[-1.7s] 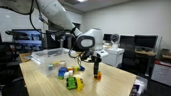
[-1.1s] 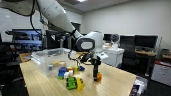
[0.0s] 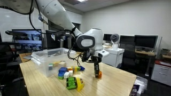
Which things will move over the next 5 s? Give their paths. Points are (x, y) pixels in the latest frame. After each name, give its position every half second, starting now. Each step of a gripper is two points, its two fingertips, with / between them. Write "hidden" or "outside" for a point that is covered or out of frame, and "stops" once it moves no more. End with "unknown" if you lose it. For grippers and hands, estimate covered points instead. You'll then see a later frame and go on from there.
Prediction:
orange and green block: (99, 74) (98, 74) (98, 73) (98, 73) (98, 73) (98, 72) (100, 71) (95, 51) (75, 44) (68, 52) (64, 63)
gripper: (97, 77)/(96, 74) (98, 73)/(97, 68) (101, 74)/(96, 68) (103, 77)/(94, 71) (101, 76)/(91, 73) (101, 75)/(93, 73) (101, 75)/(97, 74) (97, 54)/(94, 53) (76, 46)/(73, 44) (64, 51)/(60, 48) (67, 49)/(62, 44)

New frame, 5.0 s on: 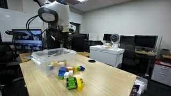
small dark blue block: (82, 68) (82, 68) (82, 68) (82, 68) (82, 68) (82, 69) (82, 69) (83, 69) (80, 66) (75, 58) (69, 50)
gripper: (67, 49)/(62, 44) (84, 52)/(79, 46) (89, 68)/(85, 62) (87, 64)/(83, 59) (84, 65)/(80, 60) (81, 72)/(76, 67) (83, 72)/(78, 68) (84, 71)/(80, 68) (88, 68)/(84, 65) (92, 48)/(88, 46) (75, 44)/(72, 42)

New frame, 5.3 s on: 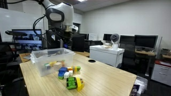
small dark blue block: (66, 46) (60, 61) (60, 63) stops
green, yellow and orange block stack: (76, 69) (76, 69) (76, 69) (76, 69) (76, 69) (75, 68) (74, 68) (75, 66) (76, 64) (76, 60) (70, 47)
gripper: (68, 49)/(65, 46) (64, 53)/(59, 49) (70, 49)/(65, 44) (77, 56)/(76, 51) (78, 70)/(80, 64) (77, 73)/(78, 68) (77, 71)/(78, 66) (74, 72)/(75, 67) (74, 72)/(75, 69) (80, 63)/(80, 61) (75, 48)/(74, 46)

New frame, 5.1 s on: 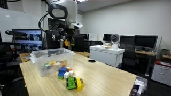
green, yellow and orange block stack: (69, 43) (55, 61) (54, 64) stops
large yellow block: (80, 84) (80, 84) (80, 84) (80, 84) (80, 84) (80, 84) (80, 84) (80, 84) (80, 78) (79, 70) (78, 62)
gripper: (71, 47)/(70, 45) (62, 50)/(60, 46) (67, 50)/(64, 45) (84, 60)/(80, 53) (94, 69)/(85, 64) (94, 74)/(82, 70) (91, 74)/(78, 73) (86, 77)/(74, 79) (85, 82)/(75, 84) (85, 83)/(79, 84) (85, 68)/(79, 68)

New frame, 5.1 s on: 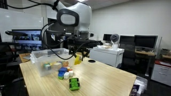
large yellow block: (78, 60) (60, 46) (56, 55) (54, 63) stops
gripper: (82, 61)/(76, 60) (63, 47)/(59, 45) (56, 49)/(48, 45) (66, 48)/(59, 43) (81, 54)/(74, 49) (85, 63)/(75, 60) (85, 73)/(73, 72) (83, 77)/(70, 79) (80, 80)/(66, 83) (79, 86)/(66, 89) (79, 86)/(70, 89)

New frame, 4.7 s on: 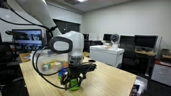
green toy car: (75, 84) (76, 83) (76, 79) (71, 58) (62, 54) (53, 63) (48, 68) stops
gripper: (79, 86)/(66, 90) (79, 86)/(70, 88) (81, 82)/(72, 82) (77, 60)/(70, 58) (64, 51)/(58, 48) (58, 53)/(50, 48) (66, 53)/(58, 49) (78, 61)/(70, 57) (81, 67)/(71, 65) (80, 63)/(70, 64) (73, 66)/(61, 67)

